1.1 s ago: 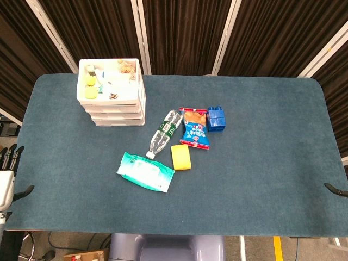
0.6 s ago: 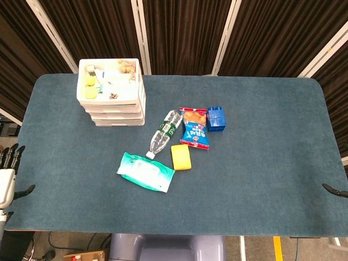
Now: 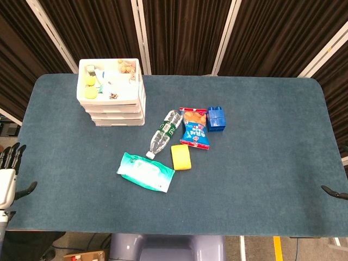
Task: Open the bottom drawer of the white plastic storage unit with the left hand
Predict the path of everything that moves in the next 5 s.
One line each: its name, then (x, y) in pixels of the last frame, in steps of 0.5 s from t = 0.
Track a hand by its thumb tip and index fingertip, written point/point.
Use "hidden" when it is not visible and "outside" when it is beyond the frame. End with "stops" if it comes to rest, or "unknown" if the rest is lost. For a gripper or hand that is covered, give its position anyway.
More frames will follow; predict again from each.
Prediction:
translucent bottom drawer: (119, 108) (119, 108) (119, 108) (119, 108) (119, 108) (119, 108) (119, 108) (120, 109) (120, 112) stops
left robot hand: (36, 182)/(26, 145) (48, 169)/(52, 144) (82, 153)/(83, 133) (104, 140)/(104, 124) (113, 133)/(114, 119) (119, 132)/(118, 119) (122, 129)/(122, 117) (125, 130)/(127, 119) (126, 136)/(130, 125) (121, 143)/(127, 131) (111, 144)/(116, 131)

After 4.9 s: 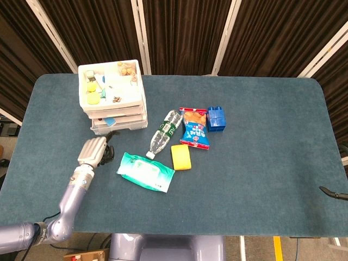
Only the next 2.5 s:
translucent bottom drawer: (119, 115) (119, 115) (119, 115) (120, 122) (121, 130) (121, 131)
left robot hand: (112, 146)/(117, 133) (105, 136)/(110, 124) (103, 136)/(107, 126) (102, 142)/(107, 134) (104, 151)/(109, 145) (101, 160)/(100, 130)

